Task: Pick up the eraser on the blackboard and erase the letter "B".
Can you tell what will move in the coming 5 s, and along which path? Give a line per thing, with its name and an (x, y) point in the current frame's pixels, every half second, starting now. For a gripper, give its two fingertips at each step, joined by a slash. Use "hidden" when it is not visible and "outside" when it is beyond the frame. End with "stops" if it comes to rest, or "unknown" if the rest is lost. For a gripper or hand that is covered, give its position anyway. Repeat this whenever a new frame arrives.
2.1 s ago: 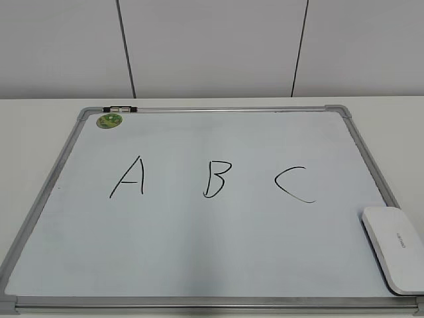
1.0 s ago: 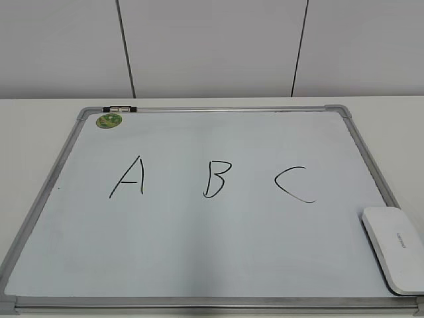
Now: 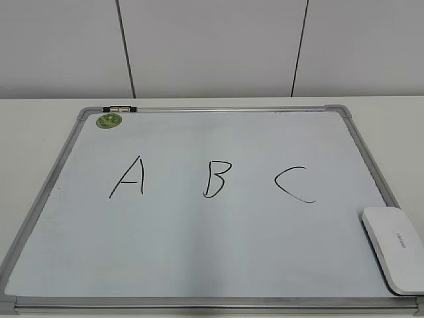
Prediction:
robot's left gripper: outside outside outside/(10, 97) (19, 136)/(50, 135) (41, 145)/(66, 145) (56, 172)/(71, 172) (57, 177)/(69, 176) (65, 180)/(68, 179) stops

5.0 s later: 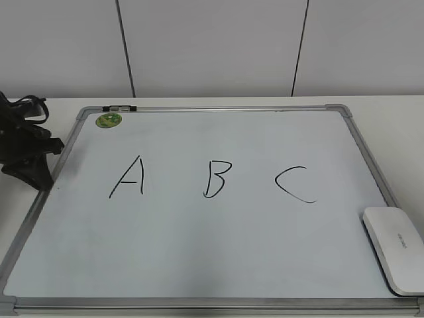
white board eraser: (397, 249) (397, 249) (397, 249) (397, 249) (397, 249) (397, 249) (397, 249) (399, 242) (401, 231) (396, 207) (339, 163)
robot's right gripper: outside (423, 211)/outside (398, 217)/outside (391, 223)/outside (389, 233)/outside (381, 246)/outside (377, 254)/(420, 248) (380, 255)/(418, 250) (384, 251)/(423, 246) (382, 216)/(421, 210) (331, 158)/(365, 154)

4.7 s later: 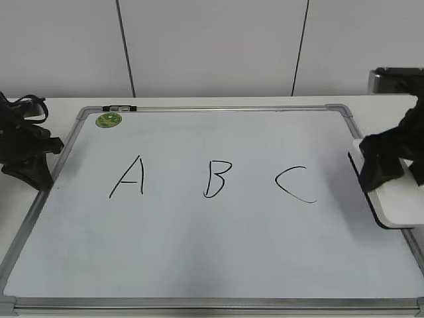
white board eraser: (386, 182) (312, 152) (250, 151) (245, 156) (240, 161) (235, 165) (205, 180) (210, 178) (229, 167) (233, 165) (202, 181)
robot's right gripper: (367, 188)/(406, 184) (298, 155)/(330, 149) (234, 154)/(261, 141) (224, 173)/(248, 159) (224, 171)/(248, 156) (220, 174)/(244, 158) (179, 197)/(202, 176) (187, 192)/(211, 173) (228, 169)/(253, 155) (219, 173)/(243, 158) (186, 189)/(210, 171)

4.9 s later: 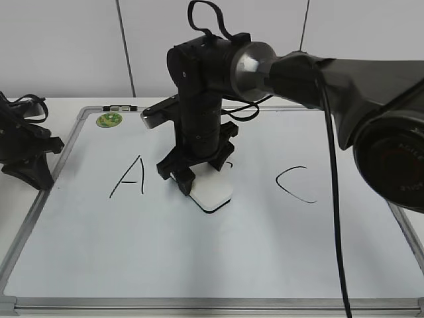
white board eraser: (201, 182) (204, 175) (211, 169) (232, 159) (229, 161) (218, 164) (246, 148) (262, 115) (284, 86) (364, 132) (382, 163)
robot's right gripper: (185, 190)/(209, 173) (194, 167)/(219, 150) (192, 180)/(215, 164) (229, 159)/(253, 147) (223, 162)/(246, 149) (193, 178)/(215, 161) (237, 152)/(259, 138) (243, 135)/(266, 123) (265, 82)/(292, 69) (347, 131)/(380, 122) (369, 161)/(402, 159)

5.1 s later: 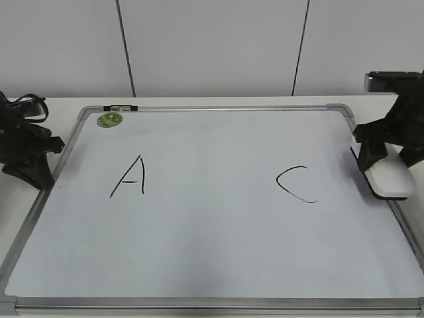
white board eraser: (382, 167) (368, 168) (364, 169) stops
robot's left gripper: (68, 180)/(69, 180) (68, 180)/(69, 180) (68, 180)/(69, 180) (67, 180)/(69, 180) (61, 163)/(80, 160) (25, 90)/(50, 86) outside outside outside outside outside
robot's right gripper: (364, 167)/(397, 165) (350, 167)/(381, 166) (346, 169)/(378, 169) (349, 141)/(384, 141) (368, 96)/(406, 96) (402, 57)/outside outside outside outside outside outside

